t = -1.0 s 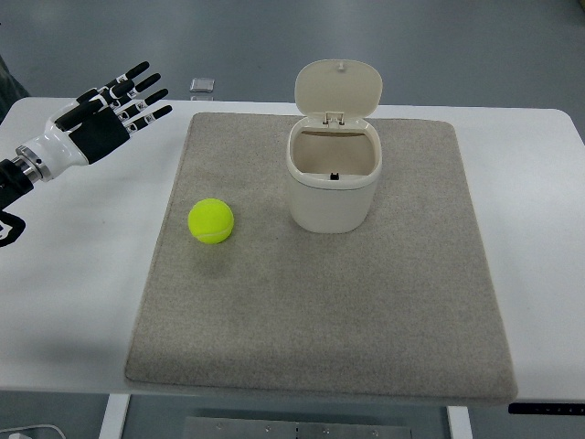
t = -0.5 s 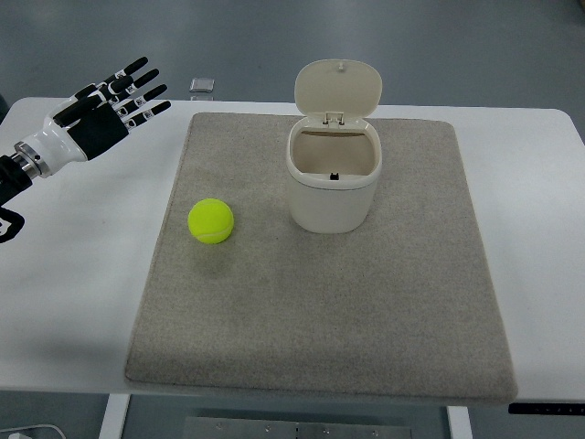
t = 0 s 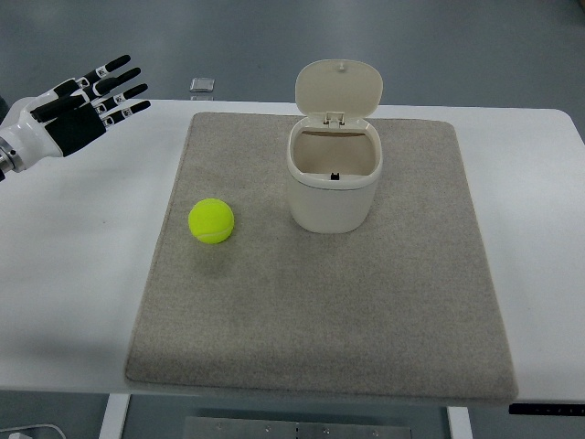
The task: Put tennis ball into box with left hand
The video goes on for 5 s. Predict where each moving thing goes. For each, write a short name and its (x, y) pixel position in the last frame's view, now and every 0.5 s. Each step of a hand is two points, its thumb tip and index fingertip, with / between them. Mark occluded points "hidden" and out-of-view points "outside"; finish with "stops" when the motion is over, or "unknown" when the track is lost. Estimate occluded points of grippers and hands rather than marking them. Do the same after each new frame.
yellow tennis ball: (211, 221) (211, 221) (211, 221) (211, 221) (211, 221) (209, 221) (220, 139) (274, 123) (318, 136) (329, 147) (338, 160)
black and white robot hand: (117, 81)/(129, 57) (132, 141)/(144, 88) (147, 219)/(187, 151) (178, 245)/(227, 180) (200, 252)/(253, 198) (202, 246)/(238, 214) (215, 167)/(251, 134) (264, 150)/(307, 123) (305, 158)/(353, 137) (301, 163)/(355, 134) (256, 153)/(294, 95)

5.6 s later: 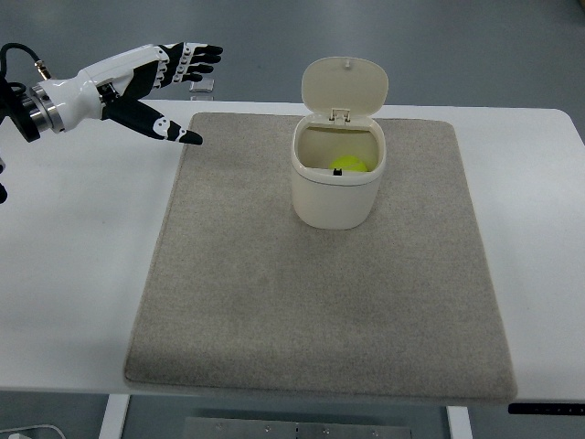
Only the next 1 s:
black and white robot hand: (202, 141)/(222, 49) (162, 84)/(170, 35) (150, 65)/(166, 45)

